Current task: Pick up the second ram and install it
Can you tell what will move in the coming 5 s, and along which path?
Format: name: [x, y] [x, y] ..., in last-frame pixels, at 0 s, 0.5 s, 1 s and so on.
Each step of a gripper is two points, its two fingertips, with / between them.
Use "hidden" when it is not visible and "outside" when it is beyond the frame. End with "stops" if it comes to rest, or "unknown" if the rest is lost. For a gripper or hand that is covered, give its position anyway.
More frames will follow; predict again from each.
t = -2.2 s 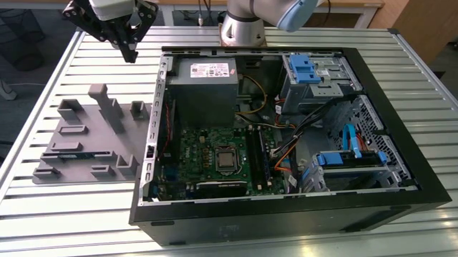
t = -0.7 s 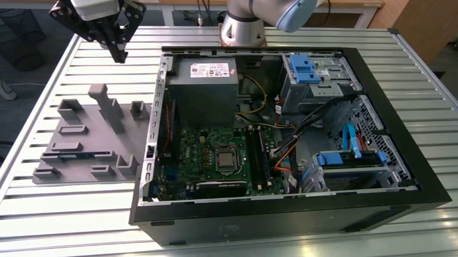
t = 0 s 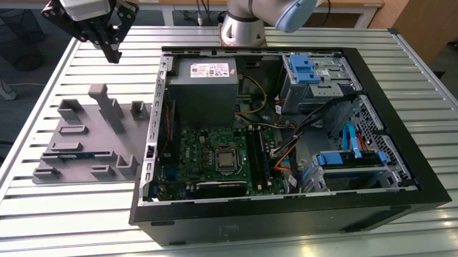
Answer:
gripper: [119, 66]/[119, 66] [115, 66]/[115, 66] [111, 66]/[110, 66] [104, 69]/[103, 69] [93, 71]/[93, 71] [82, 72]/[81, 72] [77, 72]/[77, 72] [72, 72]/[72, 72] [67, 74]/[66, 74] [61, 75]/[60, 75] [53, 79]/[53, 79]

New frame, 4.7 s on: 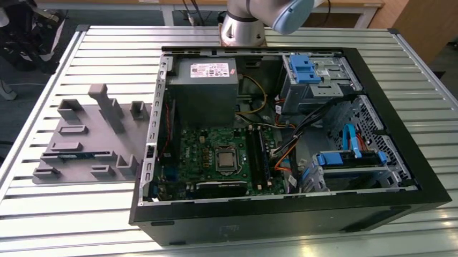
gripper: [58, 76]/[57, 76] [50, 80]/[50, 80] [44, 82]/[43, 82] stops

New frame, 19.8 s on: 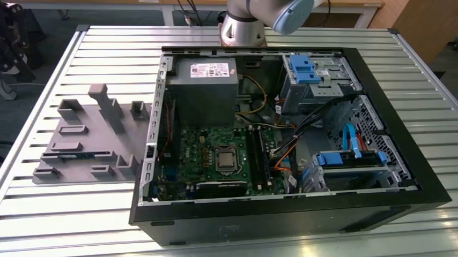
gripper: [34, 86]/[34, 87] [34, 86]/[33, 87] [34, 86]/[33, 87] [34, 87]/[34, 87] [33, 87]/[33, 87] [33, 87]/[33, 88] [33, 88]/[33, 88] [34, 88]/[34, 89] [35, 91]/[35, 91] [38, 94]/[38, 95] [41, 97]/[41, 98]

